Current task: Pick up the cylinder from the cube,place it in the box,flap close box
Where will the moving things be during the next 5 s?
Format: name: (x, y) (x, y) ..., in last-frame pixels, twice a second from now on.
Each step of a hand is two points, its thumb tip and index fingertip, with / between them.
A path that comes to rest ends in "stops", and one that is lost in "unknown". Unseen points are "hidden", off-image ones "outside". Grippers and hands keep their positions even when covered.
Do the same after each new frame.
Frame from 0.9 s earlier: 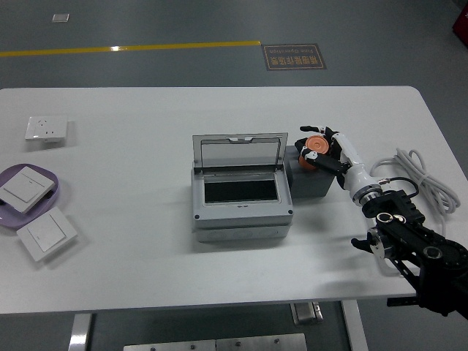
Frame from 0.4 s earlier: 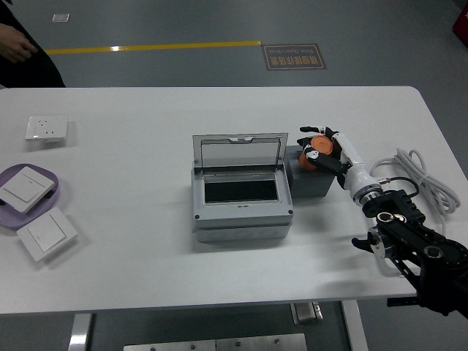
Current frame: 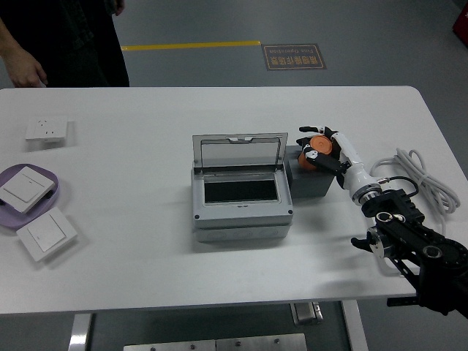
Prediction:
orange cylinder: (314, 152) (313, 151) (323, 141) (311, 132) (259, 156) (252, 178) (252, 182) (249, 182) (256, 188) (253, 190) (253, 191)
white and black robot hand: (306, 147)/(299, 129) (305, 143)/(298, 127) (313, 129)/(308, 118) (298, 122)/(291, 109) (235, 153)/(223, 141) (228, 184)/(218, 172) (229, 192)/(221, 180) (230, 194)/(214, 173) (217, 193)/(204, 170) (215, 149)/(200, 123) (237, 133)/(230, 116)
human hand on the left: (47, 82)/(40, 89) (112, 89)/(102, 99) (149, 77)/(146, 83) (170, 90)/(171, 96) (203, 126)/(188, 155) (210, 134)/(193, 169) stops
human hand on the right: (115, 10)/(118, 15) (246, 37)/(252, 40) (271, 85)/(274, 92) (277, 109)/(283, 125) (270, 129)/(289, 150) (269, 133)/(288, 161) (270, 133)/(287, 164) stops

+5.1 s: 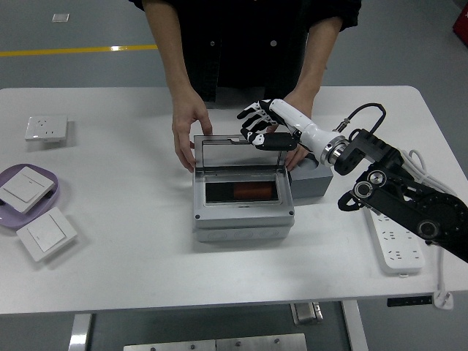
transparent hinged box lid: (240, 151) (241, 162) (242, 185) stops
white and black robot hand: (243, 132)/(238, 117) (242, 154)/(236, 139) (245, 190)/(238, 170) (296, 143)/(283, 119) (357, 116)/(356, 91) (364, 104)/(377, 77) (364, 102)/(377, 76) (373, 114)/(377, 80) (374, 115)/(378, 82) (380, 111)/(382, 80) (376, 113)/(376, 84)
human hand on the left: (209, 135)/(194, 169) (210, 140)/(193, 170) (183, 109)/(171, 136) (82, 56)/(80, 71) (26, 84)/(18, 89) outside outside outside outside outside outside
human hand on the right: (269, 132)/(287, 167) (272, 135)/(290, 165) (256, 122)/(275, 148) (203, 77)/(210, 83) outside outside outside outside outside outside outside

